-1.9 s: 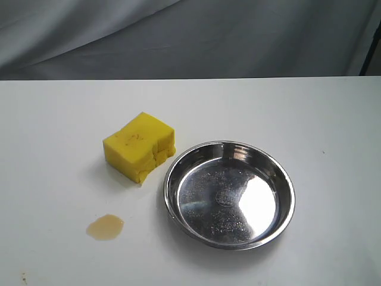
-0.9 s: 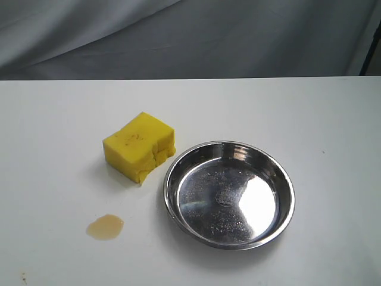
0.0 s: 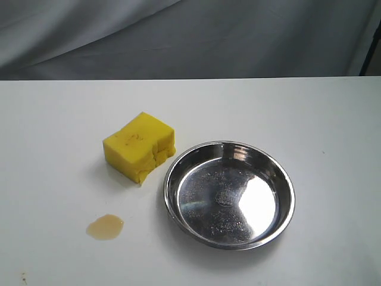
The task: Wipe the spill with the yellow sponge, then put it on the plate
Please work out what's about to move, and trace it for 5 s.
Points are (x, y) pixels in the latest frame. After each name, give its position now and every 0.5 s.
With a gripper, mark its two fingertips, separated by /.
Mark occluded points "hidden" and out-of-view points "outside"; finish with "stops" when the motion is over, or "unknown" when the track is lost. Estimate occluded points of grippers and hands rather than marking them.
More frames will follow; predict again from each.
yellow sponge: (139, 147) (139, 147) (139, 147) (139, 147) (139, 147) (139, 147) (139, 147) (140, 147) (134, 148) (103, 164) (95, 179)
robot's left gripper: outside outside outside outside (78, 94)/(78, 95) (84, 102)/(113, 120) (124, 119)/(155, 145) (134, 124)/(163, 150) (142, 140)/(145, 144) (112, 145)/(115, 149) (103, 172)/(106, 176)

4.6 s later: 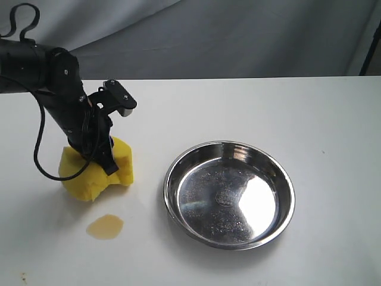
yellow sponge: (96, 168) (95, 181) (90, 192) (72, 216) (85, 233) (113, 240) (94, 216) (82, 202) (91, 191) (91, 167) (89, 143)
robot's left gripper: (107, 154)/(110, 159) (103, 172)/(106, 177) (95, 188)/(98, 191) (79, 202)/(82, 205) (87, 223)/(90, 226) (128, 235)/(131, 238) (96, 202)/(100, 204) (83, 191)/(87, 193) (129, 210)/(132, 213) (64, 151)/(68, 152) (120, 143)/(123, 145)

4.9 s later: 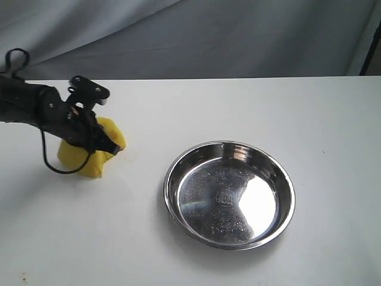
yellow sponge: (90, 147) (84, 126) (78, 104) (105, 148) (131, 153) (158, 149) (142, 131) (95, 129) (70, 92) (87, 110) (118, 119)
robot's left gripper: (102, 142)/(105, 144) (151, 151)/(154, 153) (88, 95)/(92, 97) (112, 138)/(115, 140) (144, 152)/(147, 154) (170, 144)/(172, 147) (159, 127)/(161, 130) (96, 123)/(98, 125) (72, 66)/(76, 68) (103, 115)/(106, 116) (104, 119)/(107, 119)

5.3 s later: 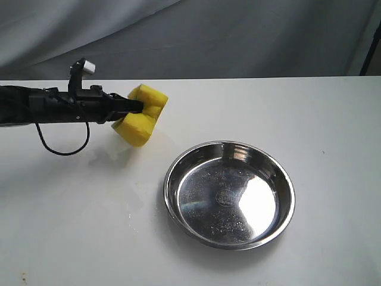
yellow sponge: (139, 115) (129, 110) (143, 123) (180, 147) (216, 171) (233, 167) (235, 180) (242, 194) stops
robot's left gripper: (141, 108)/(142, 108) (120, 101)/(122, 102) (142, 114)/(144, 115) (155, 82)/(156, 83) (217, 150)/(217, 154) (240, 158)/(241, 162) (235, 154)/(248, 183) (219, 103)/(249, 147) (73, 81)/(73, 81) outside outside

